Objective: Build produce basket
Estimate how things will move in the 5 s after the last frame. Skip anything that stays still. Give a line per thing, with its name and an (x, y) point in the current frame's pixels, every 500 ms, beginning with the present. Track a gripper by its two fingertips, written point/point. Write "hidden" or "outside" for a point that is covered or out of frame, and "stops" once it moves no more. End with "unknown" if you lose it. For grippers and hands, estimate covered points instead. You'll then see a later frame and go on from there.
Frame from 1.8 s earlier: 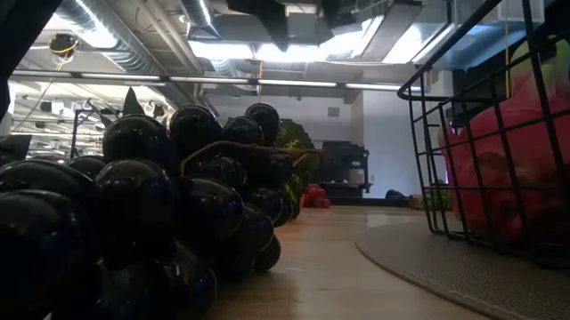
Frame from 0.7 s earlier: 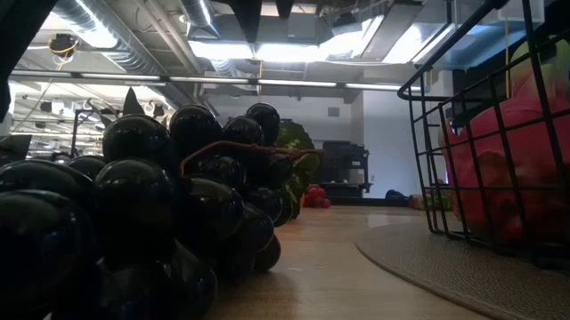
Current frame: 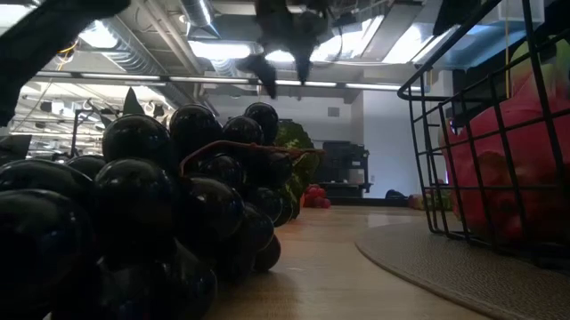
pair of tangerines on a stem: (290, 199) (290, 199) (290, 199) (290, 199) (290, 199) (290, 199) (289, 199) (294, 198) (305, 123) (323, 89) (341, 70)
robot's left gripper: (279, 99)/(306, 85) (266, 99)/(281, 81) (261, 96)/(276, 74) (255, 155)/(271, 146) (254, 171)/(270, 162) (257, 169)/(268, 168) (257, 168)/(260, 168) (257, 168)/(257, 168) (274, 97)/(274, 97) (319, 36)/(319, 36) (326, 35)/(326, 35)
robot's right gripper: (438, 33)/(438, 33) (441, 43)/(441, 43) (441, 42)/(441, 42) (443, 41)/(443, 41) (444, 35)/(444, 35) (438, 34)/(438, 34) (438, 34)/(438, 34) (437, 33)/(437, 33) (452, 11)/(452, 11) outside (395, 1)/(386, 11)

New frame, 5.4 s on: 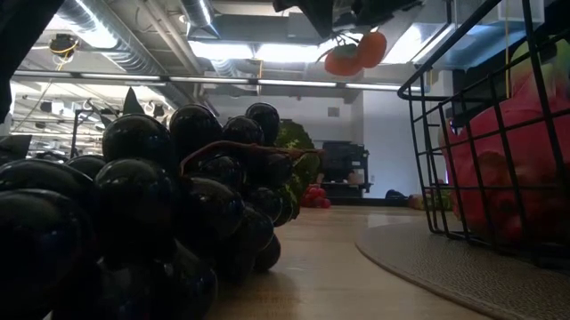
pair of tangerines on a stem: (355, 54) (360, 53) (362, 52) (361, 53) (354, 57) (353, 58) (353, 58) (354, 57) (353, 57) (354, 58) (383, 50)
robot's left gripper: (330, 33)/(330, 33) (335, 32)/(335, 32) (341, 29)/(341, 29) (337, 30)/(337, 30) (333, 35)/(333, 35) (332, 36)/(332, 36) (334, 37)/(334, 37) (339, 33)/(339, 33) (337, 34)/(338, 32) (333, 27)/(335, 24) (312, 2)/outside
robot's right gripper: (364, 18)/(356, 25) (354, 29)/(345, 35) (354, 29)/(345, 35) (368, 36)/(359, 41) (387, 47)/(376, 50) (384, 53)/(372, 54) (389, 47)/(368, 49) (379, 53)/(363, 54) (371, 51)/(362, 52) (372, 53)/(363, 53) (403, 44)/(394, 47)

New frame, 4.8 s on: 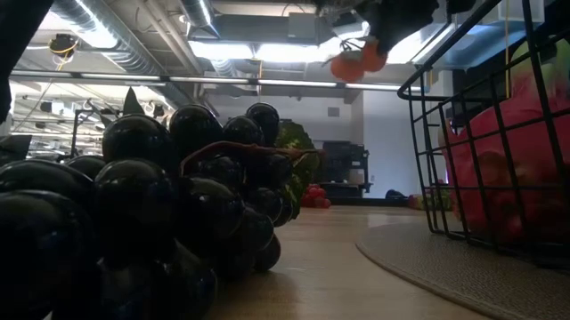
pair of tangerines on a stem: (358, 60) (421, 35) (510, 6) (558, 10) hidden hidden hidden hidden hidden hidden hidden
robot's left gripper: (325, 4)/outside outside outside outside outside outside outside outside outside outside outside
robot's right gripper: (378, 53)/(371, 54) (442, 18)/(431, 24) outside outside outside outside outside outside outside outside outside

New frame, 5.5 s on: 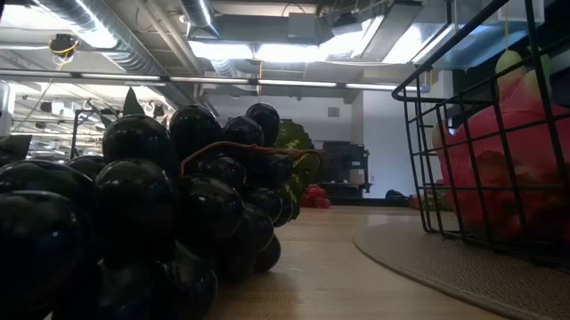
robot's left gripper: outside outside outside outside outside outside outside outside outside (39, 34)/(39, 34) outside

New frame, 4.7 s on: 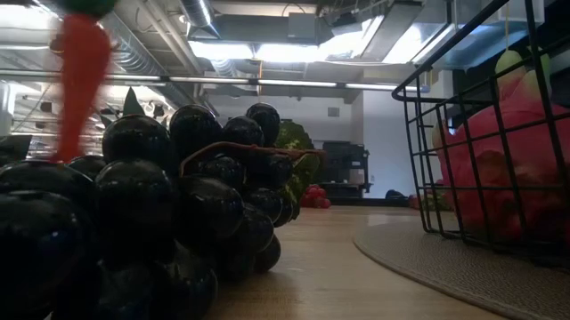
orange carrot with green leaves: (81, 71) hidden hidden (441, 5) hidden (532, 60) (522, 111) (516, 111) (513, 113) (511, 115) (507, 119)

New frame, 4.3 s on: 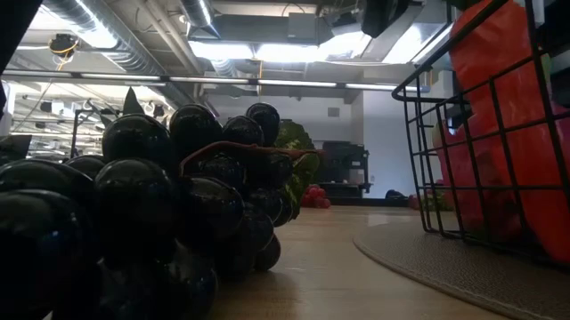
orange carrot with green leaves: (512, 114) (508, 118) (504, 121) stops
robot's left gripper: outside outside outside outside outside (302, 19)/(310, 10) (280, 50)/(285, 44) (265, 64)/(270, 60) (260, 71)/(266, 67) stops
robot's right gripper: outside outside outside outside outside outside/(465, 1) (429, 50)/(419, 57) (447, 94)/(435, 104) (466, 157)/(451, 164) (479, 199)/(461, 203) (482, 218)/(464, 220)

